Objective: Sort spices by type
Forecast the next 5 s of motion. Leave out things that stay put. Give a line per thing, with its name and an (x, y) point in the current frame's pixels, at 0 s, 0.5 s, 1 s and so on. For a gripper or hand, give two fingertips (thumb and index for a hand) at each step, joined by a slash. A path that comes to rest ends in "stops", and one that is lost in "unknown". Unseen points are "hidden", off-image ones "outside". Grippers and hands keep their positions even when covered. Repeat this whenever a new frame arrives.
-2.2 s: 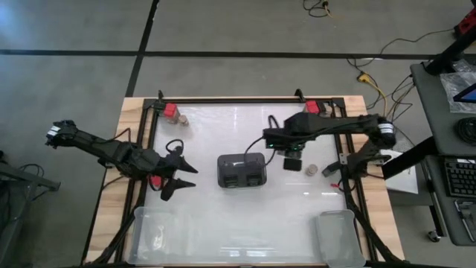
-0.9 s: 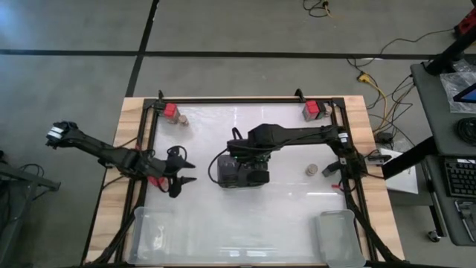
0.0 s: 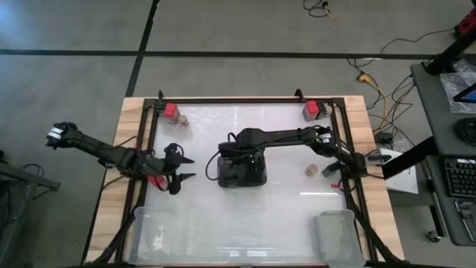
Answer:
robot's left gripper: (195, 163)/(196, 174) (192, 162)/(192, 174) (194, 157)/(194, 169) (196, 163)/(193, 177) (203, 168)/(200, 181) (205, 163)/(204, 176) (206, 162)/(205, 175) (205, 162)/(205, 175) (204, 169)/(202, 182) (203, 175)/(200, 188) (202, 176)/(200, 189)
robot's right gripper: (258, 169)/(258, 163) (258, 170)/(258, 163) (258, 167)/(259, 155) (279, 179)/(285, 162) (310, 182)/(319, 167) (329, 177)/(328, 161) (336, 176)/(332, 160) (339, 171)/(336, 160) (338, 170)/(336, 161) (335, 173)/(333, 163) (333, 168)/(333, 163)

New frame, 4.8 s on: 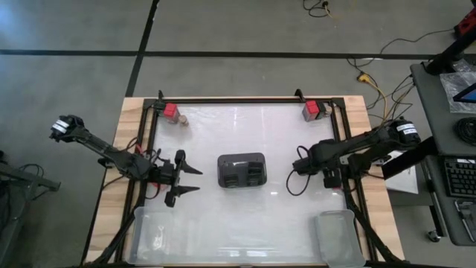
black-lidded spice jar: (326, 169) (315, 165) (293, 160) (284, 158) (276, 156) hidden hidden hidden hidden hidden hidden
robot's left gripper: (203, 175)/(200, 189) (202, 177)/(200, 189) (202, 174)/(200, 187) (200, 177)/(199, 188) (200, 171)/(199, 184) (198, 164)/(198, 177) (195, 162)/(195, 176) (194, 160)/(193, 174) (195, 163)/(195, 175) (201, 169)/(203, 180) (205, 173)/(207, 184)
robot's right gripper: (334, 169)/(333, 162) (326, 163)/(326, 157) (299, 157)/(299, 152) (286, 150)/(285, 144) (271, 147)/(271, 141) (262, 154)/(262, 148) (261, 158)/(261, 152) (260, 155)/(260, 149) (261, 158)/(261, 152) (259, 160)/(259, 154) (257, 161)/(257, 155)

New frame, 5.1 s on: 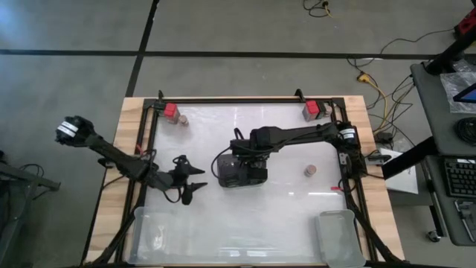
robot's right gripper: (257, 161)/(257, 155) (257, 163)/(258, 157) (257, 163)/(258, 157) (255, 164)/(255, 158) (255, 165)/(255, 157) (254, 159)/(254, 149) (236, 193)/(237, 178) (231, 186)/(232, 170) (240, 177)/(241, 163) (245, 167)/(246, 155) (245, 166)/(247, 153)

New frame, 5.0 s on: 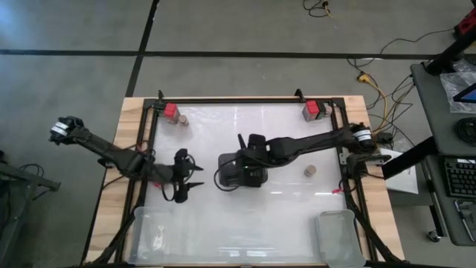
black-lidded spice jar: (320, 110) (320, 110) (320, 110) (320, 110) (320, 110) (320, 110) (320, 110) (320, 110) (319, 110) (314, 110) (301, 110)
red-lidded spice jar: (311, 111) (311, 111) (311, 111) (311, 112) (310, 115) (310, 115) (310, 115) (310, 115) (311, 119) (311, 122) (310, 123)
robot's left gripper: (204, 170)/(204, 182) (211, 161)/(211, 173) (214, 163)/(213, 175) (214, 164)/(213, 176) (214, 164)/(213, 176) (214, 164)/(213, 176) (214, 164)/(213, 176) (215, 162)/(214, 175) (215, 162)/(214, 175) stops
robot's right gripper: (245, 166)/(247, 153) (280, 113)/(291, 104) (297, 102)/(307, 98) (302, 109)/(313, 104) (302, 118)/(312, 114) (303, 97)/(315, 96) (312, 100)/(322, 97) (313, 103)/(325, 99) (314, 111)/(323, 108) (316, 109)/(321, 107) (307, 108)/(312, 105)

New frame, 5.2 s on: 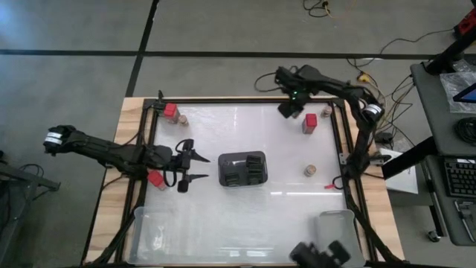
black-lidded spice jar: (296, 109) (256, 121) (240, 142) (237, 144) (236, 145) (236, 146) (236, 146) (236, 145) (237, 144) (233, 150) (228, 161)
robot's left gripper: (210, 162)/(209, 175) (207, 159)/(207, 171) (208, 158)/(208, 171) (211, 155)/(211, 167) (219, 138)/(221, 150) (231, 130)/(233, 141) (237, 132)/(238, 143) (236, 135)/(237, 146) (238, 138)/(238, 143) (233, 138)/(233, 144) (230, 154)/(231, 160)
robot's right gripper: (295, 109)/(299, 106) (260, 123)/(262, 118) (246, 141)/(247, 135) (241, 144)/(241, 137) (238, 142)/(239, 133) (255, 144)/(256, 130) (277, 156)/(279, 142) stops

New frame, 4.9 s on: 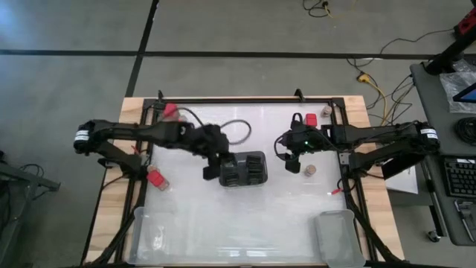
black-lidded spice jar: (227, 160) (231, 165) hidden hidden hidden hidden hidden (230, 170) stops
human hand: outside outside outside outside outside outside outside outside outside (136, 258)/(125, 247) (139, 249)/(129, 237)
robot's left gripper: (229, 155)/(229, 161) (232, 158)/(233, 164) (234, 164)/(234, 169) (233, 165)/(234, 170) (232, 165)/(232, 172) (233, 163)/(233, 172) (220, 148)/(220, 158) (173, 109)/(179, 116) (160, 100)/(164, 109) (158, 101)/(158, 109) (159, 102)/(157, 109)
robot's right gripper: (276, 154)/(278, 143) (277, 156)/(278, 145) (279, 157)/(280, 146) (278, 157)/(280, 147) (278, 157)/(280, 146) (278, 157)/(280, 146) (269, 163)/(270, 151) (269, 166)/(269, 151) (269, 167)/(269, 149) (273, 170)/(274, 153) (275, 172)/(275, 155)

